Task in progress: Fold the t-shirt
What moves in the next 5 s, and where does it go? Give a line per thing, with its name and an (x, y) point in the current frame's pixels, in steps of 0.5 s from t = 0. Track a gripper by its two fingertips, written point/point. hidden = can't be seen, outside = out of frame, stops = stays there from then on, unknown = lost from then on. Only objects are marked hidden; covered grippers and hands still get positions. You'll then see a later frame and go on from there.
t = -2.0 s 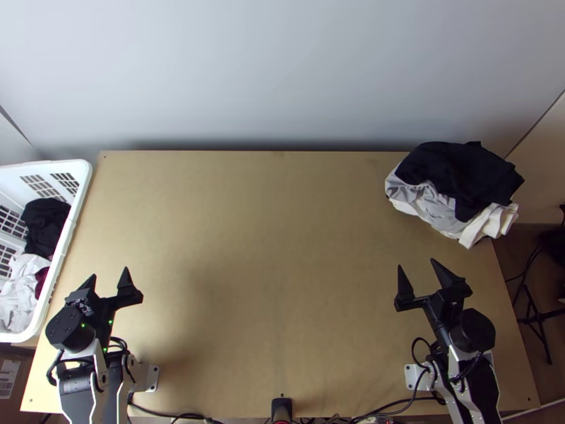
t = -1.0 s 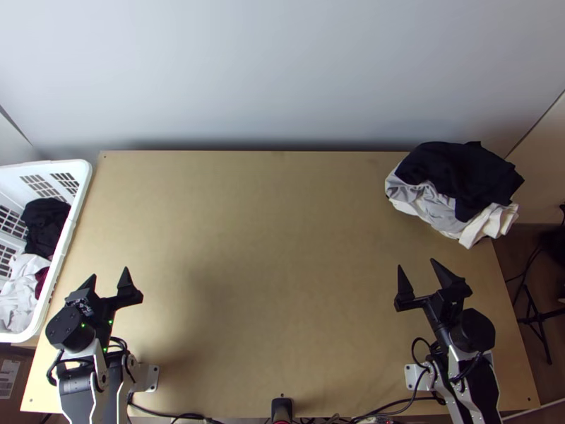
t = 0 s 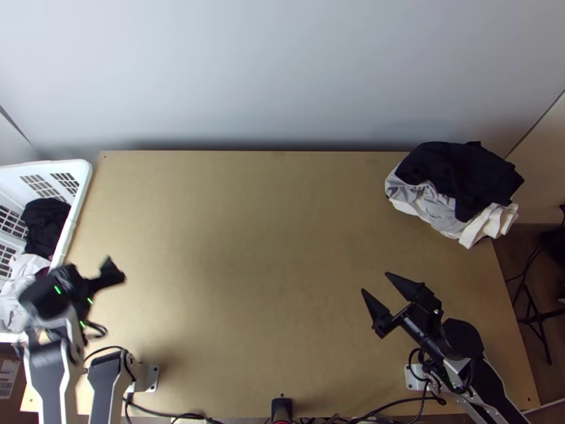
white t-shirt: (18, 293) (18, 293) (18, 293) (18, 293) (18, 293) (18, 293) (15, 289) (8, 282) (15, 269) (25, 242) (91, 232)
robot's left gripper: (79, 267)/(114, 258) (16, 252)/(49, 233) outside/(5, 223) outside outside/(3, 273) (15, 299)/(30, 279) (21, 290)/(21, 290) outside outside outside (7, 136)/(7, 136)
robot's right gripper: (360, 290)/(386, 272) (373, 277)/(403, 265) (380, 272)/(413, 265) (377, 274)/(409, 266) (373, 276)/(406, 266) (374, 276)/(406, 266) (375, 275)/(408, 265) (377, 274)/(409, 264) (381, 271)/(414, 262) (401, 261)/(438, 259) (416, 253)/(456, 254)

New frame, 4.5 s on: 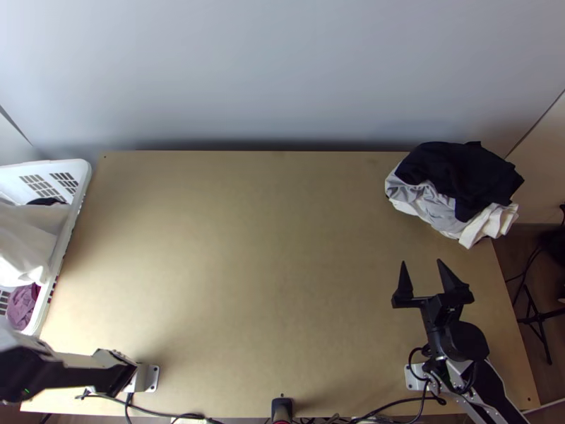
white t-shirt: (25, 242) (91, 232) (156, 221) (209, 238) (254, 271) (291, 299) (296, 301) stops
robot's left gripper: outside (7, 136)/(7, 136) (123, 153)/(123, 153) (232, 208)/(232, 208) (309, 281)/(309, 282) (357, 310)/(366, 332) (322, 273)/(335, 308) (246, 224)/(268, 251) (208, 226)/(233, 246) (220, 228)/(244, 242) (240, 230)/(261, 241)
robot's right gripper: (401, 261)/(438, 259) (416, 253)/(456, 254) (430, 248)/(475, 247) (454, 246)/(502, 248) (473, 253)/(524, 257) (439, 264)/(485, 258) (407, 265)/(446, 252) (364, 276)/(393, 255) (310, 273)/(332, 248) (285, 294)/(302, 268) (301, 293)/(302, 291)

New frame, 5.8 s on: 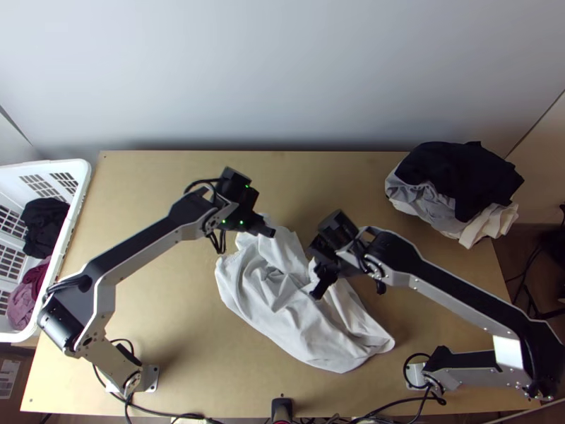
white t-shirt: (298, 299) (299, 278) (275, 225) (258, 173) (262, 162) (268, 169) (249, 181) (220, 204) (212, 222) (217, 232) (223, 241)
robot's left gripper: (262, 225)/(262, 225) (236, 175)/(236, 175) (170, 106)/(170, 106) (31, 36)/(31, 36) outside outside outside outside (34, 163)/(34, 163) (74, 184)/(74, 184) (102, 205)/(102, 205)
robot's right gripper: (314, 270)/(314, 270) (326, 226)/(326, 225) (365, 155)/(365, 155) (450, 82)/(451, 81) (538, 70)/(540, 70) outside (475, 32)/(476, 31) (337, 73)/(338, 72) (295, 111)/(295, 111) (276, 150)/(302, 131) (253, 247)/(272, 217)

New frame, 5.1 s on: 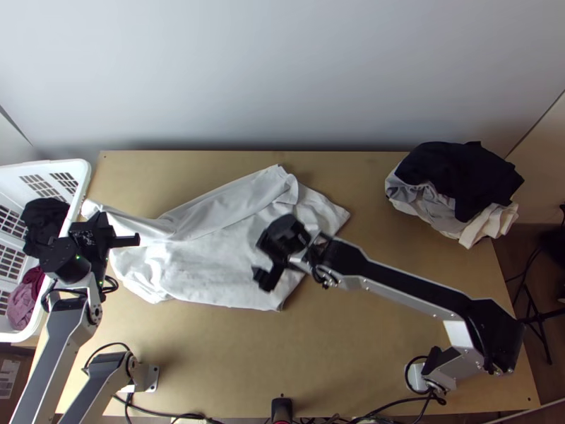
white t-shirt: (224, 243) (226, 243) (228, 242) (230, 237) (230, 236) (230, 234) (230, 234) (227, 220) (224, 202) (213, 181) (196, 166)
robot's left gripper: (105, 208)/(105, 208) (115, 218)/(115, 218) (130, 218)/(130, 218) (144, 223)/(144, 223) (146, 225)/(146, 225) (148, 223)/(148, 223) (145, 220)/(145, 220) (130, 205)/(130, 205) (96, 178)/(96, 178) (40, 129)/(40, 129) outside
robot's right gripper: (251, 268)/(268, 237) (251, 308)/(263, 274) (260, 294)/(262, 287) (254, 240)/(254, 240) (240, 228)/(256, 207) (233, 275)/(246, 244) (235, 301)/(242, 272) (243, 254)/(243, 254) (269, 193)/(269, 193) (319, 119)/(319, 119) (358, 59)/(358, 59)

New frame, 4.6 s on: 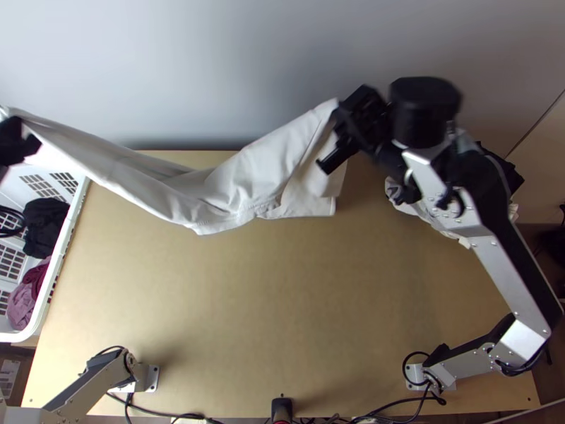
white t-shirt: (205, 173) (193, 164) (171, 194) (131, 224) (187, 222) (224, 223) (246, 229) (259, 234) stops
robot's left gripper: (21, 116)/(21, 116) outside outside outside (135, 57)/(135, 57) (229, 101)/(229, 101) (274, 127)/(274, 127) (267, 135)/(281, 139) (233, 143)/(260, 148) (216, 232)/(238, 249) (210, 273)/(229, 293)
robot's right gripper: (330, 104)/(330, 104) (354, 61)/(354, 61) (301, 104)/(302, 104) (248, 181)/(248, 181) (296, 166)/(296, 166) (346, 190)/(346, 190) (380, 212)/(380, 212) (401, 231)/(401, 231) (395, 230)/(395, 230) (395, 226)/(395, 226) (392, 236)/(392, 236)

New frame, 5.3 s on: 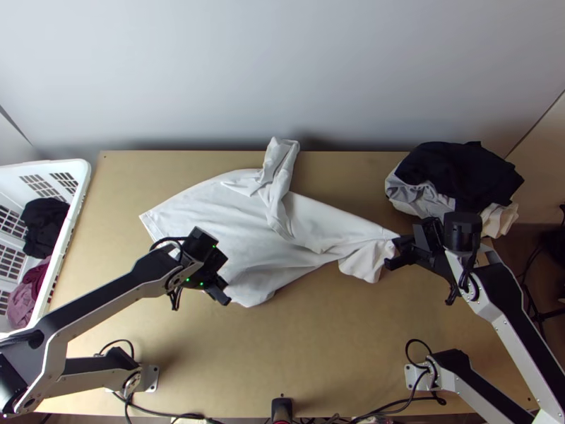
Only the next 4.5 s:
white t-shirt: (258, 235) (266, 225) (271, 219) (271, 219) (271, 219) (275, 221) (275, 220) stops
robot's left gripper: (217, 279)/(224, 286) (222, 220)/(222, 220) (220, 200)/(242, 215) (199, 233)/(220, 252) (208, 251)/(226, 270) (220, 237)/(239, 253) (233, 238)/(235, 240) (222, 228)/(222, 228) (243, 211)/(245, 212) (247, 194)/(264, 207)
robot's right gripper: (392, 238)/(392, 238) (393, 241)/(393, 241) (393, 246)/(393, 246) (394, 248)/(394, 248) (397, 247)/(397, 247) (400, 248)/(400, 248) (400, 247)/(400, 247) (400, 237)/(401, 237) (400, 242)/(400, 242) (401, 249)/(401, 249)

